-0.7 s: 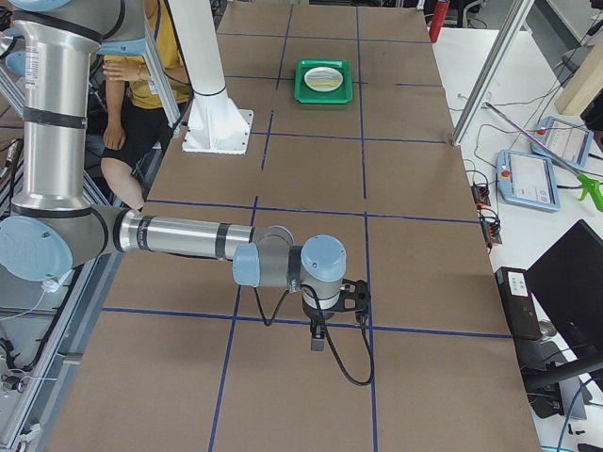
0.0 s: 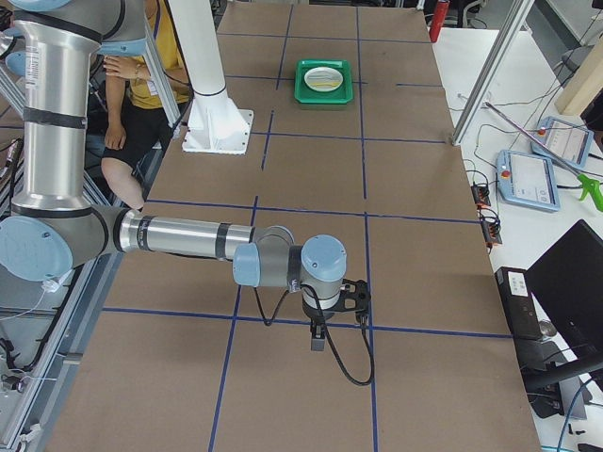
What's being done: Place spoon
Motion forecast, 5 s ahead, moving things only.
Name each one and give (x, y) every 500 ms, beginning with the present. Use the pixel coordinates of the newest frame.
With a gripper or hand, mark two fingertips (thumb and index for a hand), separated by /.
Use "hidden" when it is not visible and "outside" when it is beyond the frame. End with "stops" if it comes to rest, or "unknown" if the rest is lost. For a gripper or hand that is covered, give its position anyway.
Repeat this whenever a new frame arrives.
right gripper: outside outside (334, 66)/(334, 63) (332, 71)/(332, 68) (329, 78)/(329, 75) (327, 85)/(327, 83) (327, 86)/(327, 84) (327, 85)/(327, 83) (328, 87)/(328, 85) (330, 91)/(330, 88) (335, 79)/(335, 76)
hand on the left: (124, 142)/(119, 149) (136, 132)/(131, 139) (147, 122)/(143, 129) (146, 123)/(142, 129) (139, 128)/(135, 135) (132, 134)/(128, 141) (125, 135)/(121, 142) (119, 134)/(115, 141) (121, 132)/(117, 139) (129, 131)/(123, 138) (127, 133)/(113, 141)
hand on the right: (115, 56)/(104, 60) (135, 95)/(129, 100) (155, 133)/(155, 139) (158, 138)/(159, 144) (151, 125)/(153, 132) (144, 112)/(147, 119) outside outside outside (146, 119)/(150, 126) (165, 134)/(170, 138)

